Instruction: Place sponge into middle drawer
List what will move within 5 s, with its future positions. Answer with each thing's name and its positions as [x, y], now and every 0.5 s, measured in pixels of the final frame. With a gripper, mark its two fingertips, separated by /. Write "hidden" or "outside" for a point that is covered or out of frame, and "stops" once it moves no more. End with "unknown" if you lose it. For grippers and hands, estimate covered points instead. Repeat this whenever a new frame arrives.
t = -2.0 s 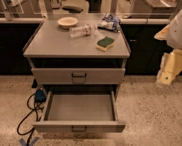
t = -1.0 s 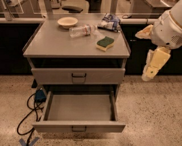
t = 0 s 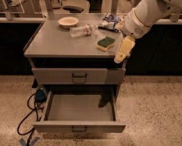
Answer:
robot gripper: [117, 61]/[115, 27] [117, 56]/[120, 22] [119, 38]/[131, 4] [119, 35]/[131, 0] [117, 31]/[128, 0] [115, 28]/[124, 0] [113, 30]/[121, 0] [113, 34]/[120, 5] [113, 39]/[118, 10] [106, 47]/[109, 22] [99, 55]/[102, 32]

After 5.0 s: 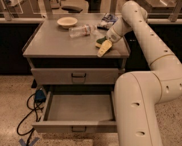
green and yellow sponge: [104, 43] [104, 44] [104, 44] [103, 44] [103, 45] [108, 42] [127, 31] [133, 25] [136, 33] [131, 42] [126, 59]
robot gripper: [99, 55]/[102, 32] [99, 55]/[102, 32] [99, 55]/[102, 32] [99, 53]/[101, 35] [98, 52]/[101, 39] [104, 48]/[106, 37] [121, 38]/[125, 27] [127, 35]/[133, 19] [130, 44]/[136, 26] [124, 54]/[130, 35] [119, 71]/[125, 51]

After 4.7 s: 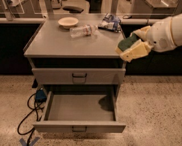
green and yellow sponge: [129, 45] [124, 66] [113, 82] [99, 96] [92, 103] [88, 108] [82, 107] [78, 105] [80, 101] [82, 94] [82, 96]
robot gripper: [122, 57]/[128, 37] [118, 78]/[123, 58] [108, 93]/[112, 75] [95, 106]/[98, 89] [88, 113]/[92, 96] [85, 117]/[88, 101] [79, 116]/[83, 101] [75, 114]/[79, 100] [76, 108]/[81, 95] [77, 101]/[83, 89] [78, 103]/[83, 90]

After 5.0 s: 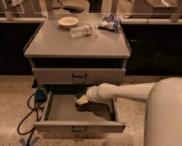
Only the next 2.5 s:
green and yellow sponge: [82, 96] [84, 103] [86, 107] [87, 109] stops
robot gripper: [78, 103]/[83, 90] [80, 109]/[85, 98] [82, 112]/[86, 102] [83, 114]/[88, 104] stops

